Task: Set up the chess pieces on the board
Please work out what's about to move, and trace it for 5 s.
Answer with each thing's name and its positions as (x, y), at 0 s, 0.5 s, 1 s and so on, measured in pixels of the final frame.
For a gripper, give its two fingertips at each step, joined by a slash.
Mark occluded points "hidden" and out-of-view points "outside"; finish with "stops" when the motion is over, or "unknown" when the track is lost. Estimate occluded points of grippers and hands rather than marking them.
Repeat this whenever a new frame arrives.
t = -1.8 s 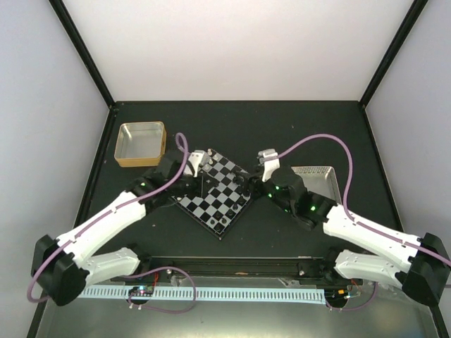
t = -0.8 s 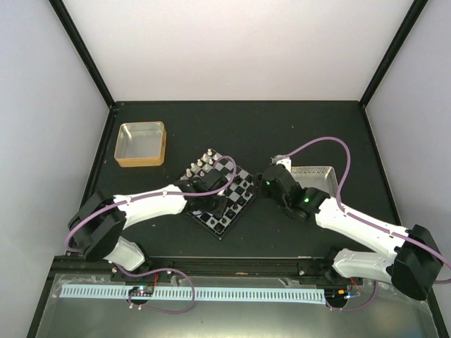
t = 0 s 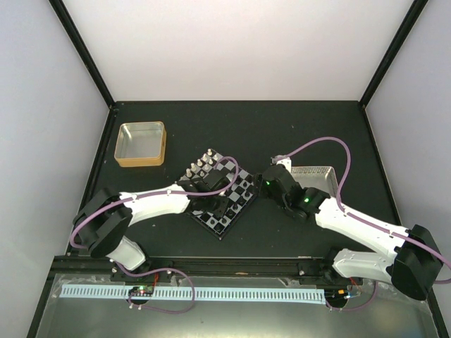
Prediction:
black chess pawn: (233, 186) (233, 186) (233, 186) (232, 186) (231, 186) (230, 186) (227, 186) (217, 182) (214, 179) (213, 178) (219, 185)
left gripper: (225, 206)/(221, 212) (207, 190)/(203, 201) (188, 173)/(186, 190) (188, 174)/(186, 191) (188, 174)/(186, 191) (189, 175)/(187, 192) (197, 179)/(195, 193) (207, 178)/(205, 189) (212, 176)/(210, 184) (215, 175)/(213, 179) (220, 184)/(219, 188)
right gripper: (254, 187)/(255, 176) (243, 188)/(242, 177) (233, 189)/(228, 179) (232, 189)/(228, 181) (231, 189)/(228, 182) (230, 189)/(228, 184) (227, 188)/(226, 184) (217, 184)/(216, 180) (213, 183)/(214, 177) (214, 183)/(216, 174) (240, 182)/(242, 172)

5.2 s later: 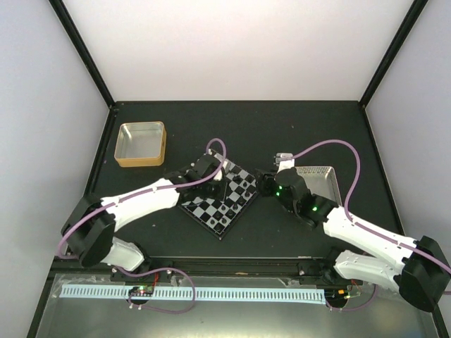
black chess pawn: (226, 190) (228, 201) stops
left gripper: (228, 189)/(225, 193) (230, 199)/(227, 203) (231, 200)/(227, 204) (231, 196)/(227, 202) (224, 178)/(220, 190) (198, 173)/(195, 190) (193, 171)/(192, 189) (193, 172)/(192, 189) (195, 173)/(192, 190) (198, 174)/(195, 190) (207, 172)/(203, 186)
right gripper: (256, 184)/(256, 172) (257, 184)/(259, 174) (256, 184)/(258, 174) (256, 184)/(258, 174) (251, 183)/(252, 171) (235, 181)/(234, 171) (232, 181)/(228, 172) (233, 179)/(228, 172) (233, 177)/(230, 173) (232, 177)/(230, 173) (228, 175)/(227, 171)

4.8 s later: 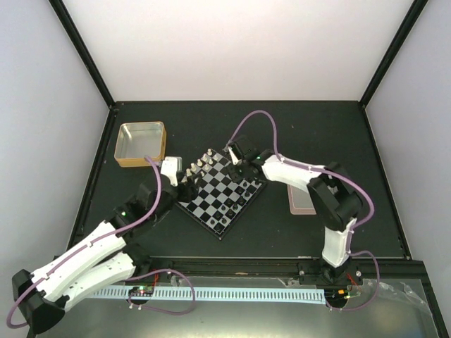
black chess pawn: (231, 175) (223, 170) (220, 172) (216, 173) (219, 180) (232, 189) (234, 195) stops
left gripper: (202, 175)/(197, 189) (218, 167)/(213, 178) (217, 169)/(214, 178) (216, 171)/(215, 177) (220, 178)/(220, 182) (234, 187)/(231, 191) (235, 193)/(232, 197) (236, 194)/(232, 198) (235, 191)/(231, 197) (226, 176)/(223, 187) (190, 169)/(187, 188)
right gripper: (232, 177)/(230, 173) (222, 172)/(221, 168) (224, 175)/(226, 170) (226, 179)/(230, 172) (237, 181)/(240, 173) (261, 184)/(262, 173) (263, 184)/(264, 173) (263, 184)/(264, 173) (260, 184)/(262, 173) (249, 183)/(249, 171) (239, 184)/(235, 172)

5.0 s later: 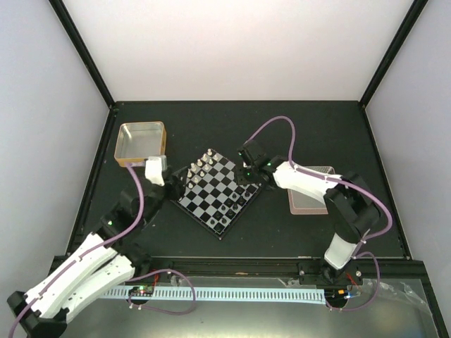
black chess pawn: (237, 180) (237, 180) (236, 180) (231, 180) (229, 180) (228, 180) (227, 181) (226, 183) (225, 184) (223, 181) (215, 180)
left gripper: (187, 168)/(185, 188) (184, 168)/(183, 187) (184, 168)/(183, 187) (185, 168)/(183, 187) (187, 168)/(185, 188) (188, 169)/(186, 189) (189, 170)/(187, 189) (190, 170)/(188, 189) (193, 171)/(190, 189) (201, 174)/(197, 188) (209, 173)/(205, 185)
right gripper: (238, 184)/(235, 173) (236, 181)/(231, 172) (235, 183)/(230, 174) (231, 184)/(225, 174) (231, 181)/(225, 173) (229, 183)/(223, 175) (228, 185)/(223, 178) (227, 186)/(223, 181) (227, 187)/(223, 182) (224, 184)/(222, 179) (214, 182)/(214, 178)

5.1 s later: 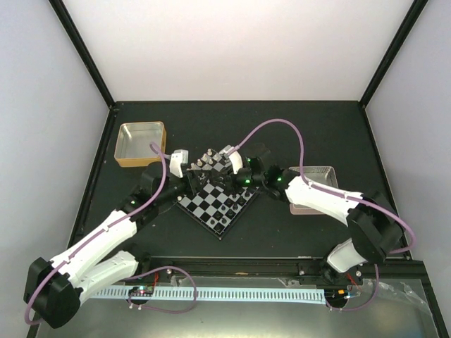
black chess pawn: (213, 180) (217, 179) (231, 182) (245, 186) (251, 186) (251, 183) (250, 181) stops
left gripper: (211, 173)/(206, 184) (218, 174)/(213, 183) (232, 179)/(228, 186) (247, 184)/(243, 189) (254, 185)/(250, 189) (253, 183)/(249, 186) (253, 181)/(249, 184) (254, 179)/(247, 184) (253, 176)/(246, 183) (229, 171)/(226, 186) (175, 173)/(175, 191)
right gripper: (212, 182)/(212, 177) (221, 183)/(222, 177) (248, 187)/(252, 176) (276, 192)/(281, 176) (290, 196)/(297, 177) (292, 199)/(298, 179) (293, 201)/(299, 181) (292, 201)/(298, 181) (292, 201)/(297, 181) (290, 199)/(291, 181) (296, 199)/(297, 175)

